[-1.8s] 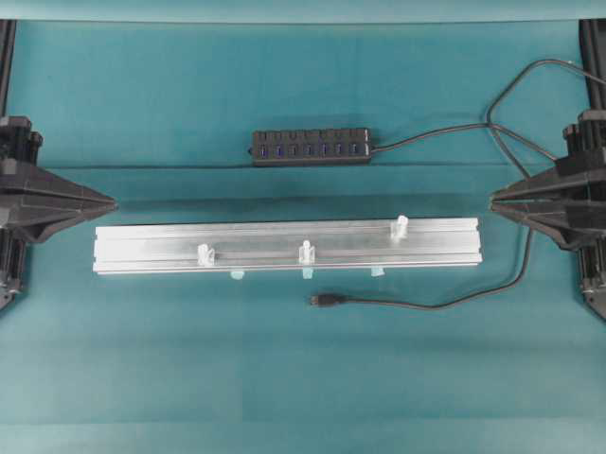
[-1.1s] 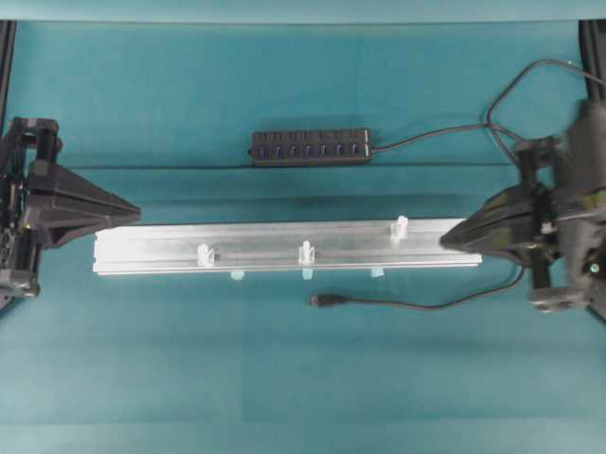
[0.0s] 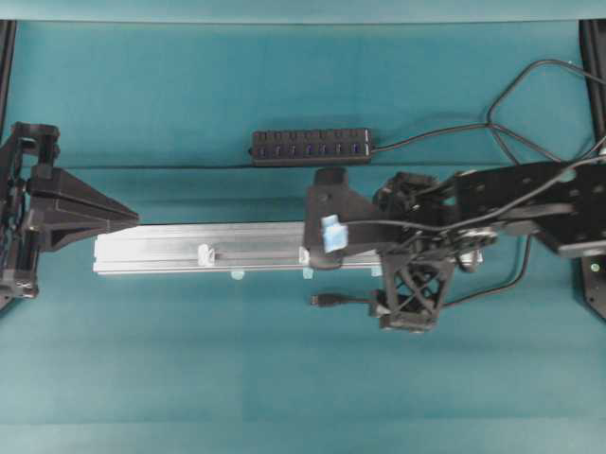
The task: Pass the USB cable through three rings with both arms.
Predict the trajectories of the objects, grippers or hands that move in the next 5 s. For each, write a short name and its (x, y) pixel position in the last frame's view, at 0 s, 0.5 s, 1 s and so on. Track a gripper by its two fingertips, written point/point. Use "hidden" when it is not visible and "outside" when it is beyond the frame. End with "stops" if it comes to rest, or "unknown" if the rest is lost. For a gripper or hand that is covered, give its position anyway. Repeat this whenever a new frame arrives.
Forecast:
black USB cable plug: (328, 300) (328, 300) (328, 300) (328, 300) (328, 300) (328, 300) (328, 300) (329, 297) (348, 283) (381, 252) (415, 224)
robot's right gripper: (375, 303)/(377, 243) (364, 318)/(366, 263) (359, 318)/(358, 267) (353, 322)/(353, 274) (356, 325)/(356, 278) (356, 314)/(356, 290) (358, 304)/(358, 302) (359, 305)/(359, 302) (381, 294)/(381, 292) (429, 249)/(429, 246) (459, 215)/(459, 212)

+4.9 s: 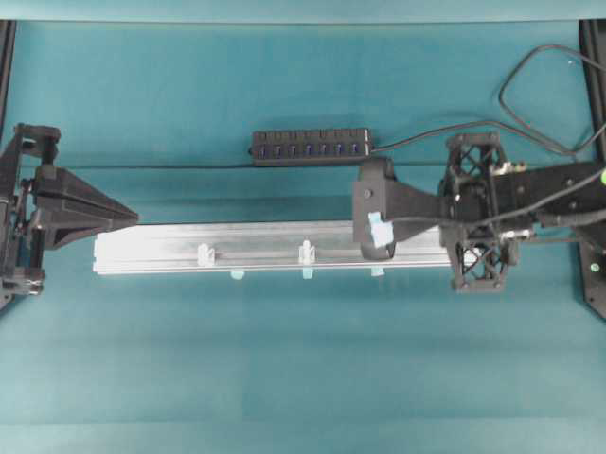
black USB cable plug: (409, 224) (435, 222) (451, 221) (437, 224) (423, 225) (409, 226) (399, 226) (390, 226) (388, 226) stops
robot's left gripper: (134, 215)/(134, 217) (139, 210)/(139, 212) (144, 212)/(144, 213) (163, 215)/(163, 216) (174, 202)/(174, 204) (187, 203)/(187, 205) (216, 205)/(216, 206) (283, 212)/(283, 214) (324, 211)/(324, 212) (338, 189)/(345, 251) (374, 204)/(381, 258)
robot's right gripper: (456, 220)/(456, 218) (466, 214)/(466, 211) (499, 224)/(499, 221) (484, 224)/(484, 222) (460, 228)/(460, 226) (436, 228)/(436, 225) (419, 233)/(420, 231) (421, 233)/(421, 231) (416, 234)/(417, 232) stops

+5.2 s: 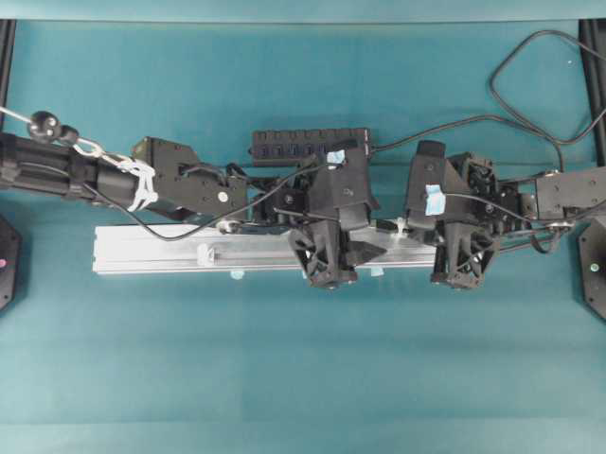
black USB cable plug: (385, 225) (385, 225) (385, 225) (384, 227) (359, 229) (351, 225) (350, 226) (350, 228) (350, 229) stops
robot's left gripper: (382, 205)/(390, 258) (382, 199)/(391, 249) (388, 205)/(395, 241) (391, 220)/(393, 235) (367, 227)/(369, 242) (359, 220)/(361, 234) (362, 224)/(363, 240) (362, 226)/(362, 241) (364, 227)/(365, 242) (364, 229)/(364, 244) (340, 219)/(340, 252)
robot's right gripper: (413, 235)/(413, 232) (411, 234)/(411, 232) (411, 235)/(411, 233) (412, 236)/(413, 233) (425, 252)/(429, 220) (425, 252)/(432, 197) (386, 252)/(393, 197) (371, 250)/(376, 207) (371, 241)/(373, 220) (370, 234)/(370, 232) (372, 232)/(372, 230)

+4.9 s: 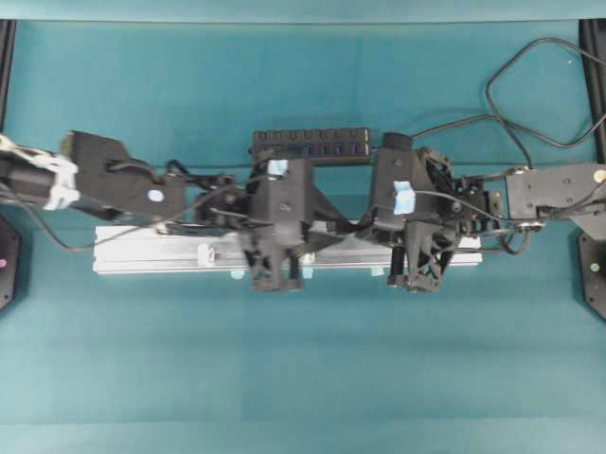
black USB cable plug: (345, 227) (346, 233) (348, 239) (339, 243) (327, 247) (315, 251) (303, 252) (297, 250) (294, 250) (293, 250) (284, 254)
robot's left gripper: (351, 227)/(351, 243) (298, 202)/(296, 259) (261, 190)/(263, 246) (248, 194)/(250, 249) (240, 195)/(242, 249) (239, 196)/(242, 250) (233, 200)/(235, 253) (246, 217)/(248, 268) (285, 225)/(289, 274) (296, 230)/(299, 277) (298, 246)/(299, 260)
robot's right gripper: (368, 232)/(368, 230) (378, 233)/(379, 232) (375, 247)/(375, 245) (366, 247)/(366, 246) (357, 254)/(357, 253) (343, 256)/(343, 255) (325, 257)/(325, 255) (320, 255)/(320, 254) stops

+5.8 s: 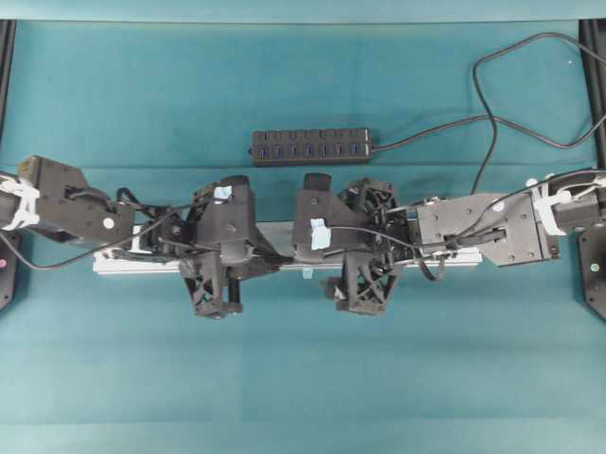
black USB cable plug: (268, 260) (244, 253) (236, 251) (234, 251) (234, 251) (233, 250) (231, 249) (228, 252) (217, 254) (204, 252) (199, 252)
robot's left gripper: (279, 257)/(279, 271) (252, 251)/(252, 265) (242, 246)/(242, 260) (242, 245)/(242, 260) (242, 245)/(242, 260) (242, 242)/(242, 258) (225, 214)/(227, 266) (160, 202)/(161, 253) (116, 196)/(115, 248) stops
robot's right gripper: (323, 281)/(329, 236) (316, 283)/(323, 226) (270, 277)/(276, 217) (260, 279)/(265, 221) (254, 253)/(255, 247) (256, 252)/(257, 250) (265, 248)/(265, 246) (267, 251)/(267, 249) (255, 257)/(255, 255) (242, 250)/(242, 247) (237, 250)/(237, 248)

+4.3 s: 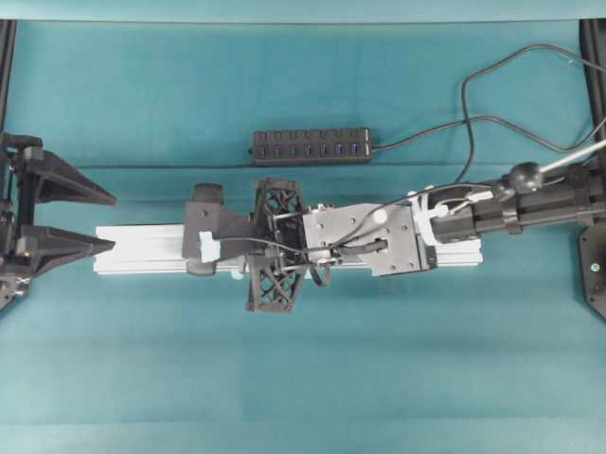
black USB cable plug: (206, 253) (201, 252) (195, 252) (187, 255) (184, 255) (182, 255) (181, 255) (181, 255) (181, 256) (181, 257) (177, 260)
robot's left gripper: (114, 197)/(112, 248) (113, 198)/(112, 249) (113, 199)/(112, 250) (113, 199)/(112, 250) (132, 214)/(133, 262) (155, 229)/(157, 275) (183, 235)/(186, 279) (193, 243)/(196, 274) (198, 249)/(200, 265) (197, 250)/(198, 266) (187, 255)/(187, 271)
robot's right gripper: (246, 254)/(246, 252) (237, 250)/(238, 248) (235, 252)/(235, 250) (218, 255)/(218, 253) (213, 256)/(214, 253) (212, 256)/(212, 253) (210, 257)/(211, 255) (211, 258)/(211, 255) (211, 259)/(211, 256) (209, 261)/(209, 259) (212, 300)/(216, 239)

